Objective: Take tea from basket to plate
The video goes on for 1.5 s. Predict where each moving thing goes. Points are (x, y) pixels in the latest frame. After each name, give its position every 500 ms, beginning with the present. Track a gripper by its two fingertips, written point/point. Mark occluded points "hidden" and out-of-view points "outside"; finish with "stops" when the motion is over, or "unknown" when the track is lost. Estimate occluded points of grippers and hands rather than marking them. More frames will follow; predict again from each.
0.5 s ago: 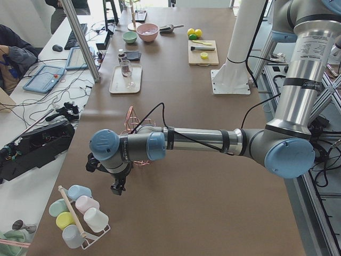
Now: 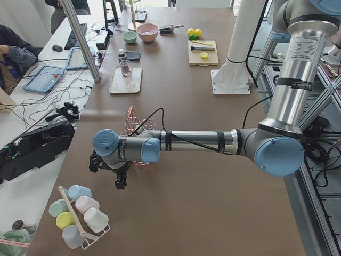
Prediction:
robot's left gripper: (125, 185)/(129, 166) (128, 186)/(131, 167) (134, 187)/(137, 168) (136, 187)/(138, 168)

